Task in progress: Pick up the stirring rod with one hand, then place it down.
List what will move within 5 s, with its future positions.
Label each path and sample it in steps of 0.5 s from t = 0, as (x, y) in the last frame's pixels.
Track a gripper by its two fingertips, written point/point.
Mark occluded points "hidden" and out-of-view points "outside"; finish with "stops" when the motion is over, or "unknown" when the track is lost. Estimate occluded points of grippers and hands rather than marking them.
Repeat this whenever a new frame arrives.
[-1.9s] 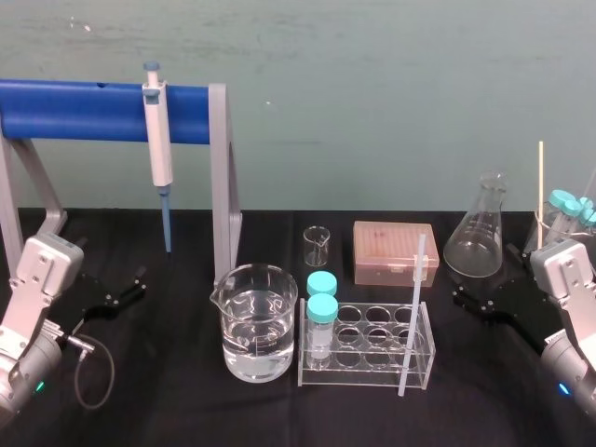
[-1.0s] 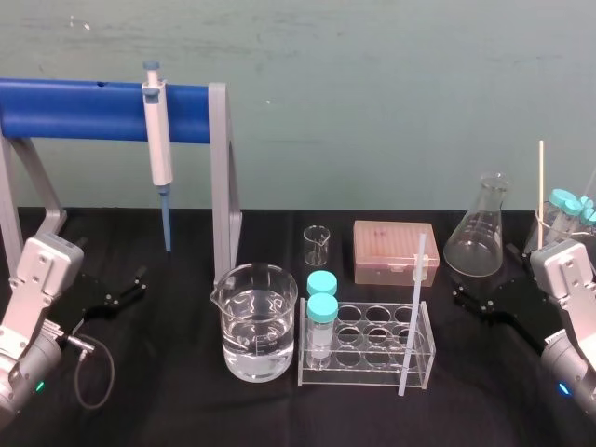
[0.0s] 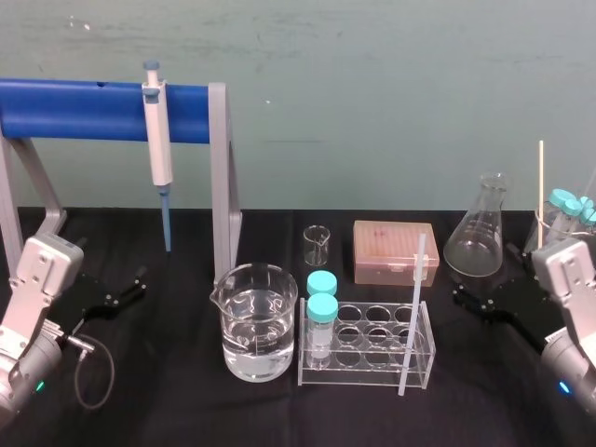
translucent white stirring rod: (413, 315) (413, 315) (413, 315) (413, 315) (413, 315) (412, 315) (409, 315) (408, 315) (404, 305) (404, 284) (405, 266)
robot's right gripper: (451, 273)/(502, 248) (455, 266)/(501, 254) (430, 294)/(467, 285) (393, 284)/(428, 271) (383, 276)/(419, 264) (387, 274)/(415, 265) (398, 272)/(409, 268) (405, 272)/(407, 271) (402, 264)/(404, 263) (401, 246)/(404, 244) (398, 245)/(401, 242)

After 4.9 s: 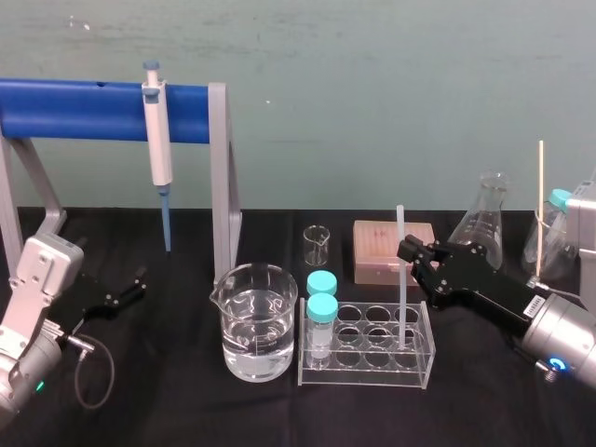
translucent white stirring rod: (402, 277) (415, 223) (414, 179) (413, 165) (413, 169) (415, 171) (418, 173) (419, 175) (417, 181) (415, 185) (413, 186)
robot's right gripper: (398, 244)/(401, 242) (416, 179)/(419, 177) (416, 126)/(419, 123) (414, 131)/(417, 129) (413, 134)/(416, 132) (416, 136)/(419, 134) (420, 137)/(423, 135) (420, 140)/(423, 137) (417, 147)/(420, 144) (416, 150)/(418, 147) (413, 151)/(416, 149)

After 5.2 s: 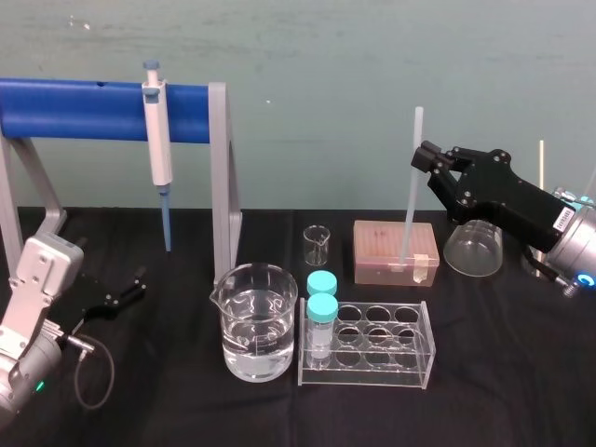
translucent white stirring rod: (413, 186) (413, 199) (420, 251) (418, 267) (413, 271) (410, 282) (405, 294) (404, 305) (407, 309) (406, 310) (399, 311)
robot's right gripper: (413, 151)/(416, 149) (414, 170)/(417, 167) (420, 221)/(422, 218) (416, 242)/(419, 238) (412, 241)/(415, 238) (408, 255)/(410, 252) (403, 268)/(405, 265) (400, 278)/(402, 275) (403, 282)/(405, 279) (401, 284)/(405, 277) (391, 291)/(408, 266)

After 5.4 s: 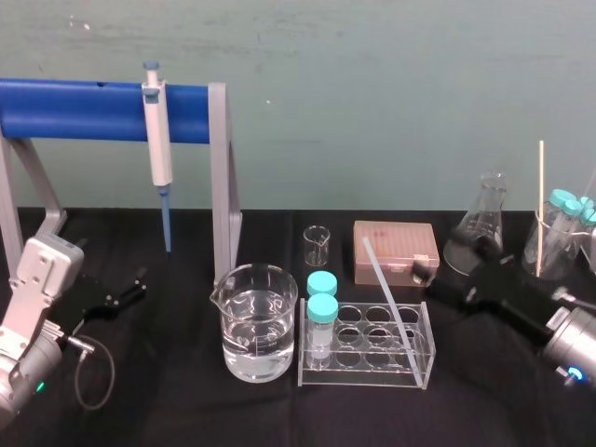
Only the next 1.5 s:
robot's right gripper: (418, 255)/(456, 227) (459, 265)/(507, 256) (461, 262)/(509, 253) (461, 261)/(509, 252)

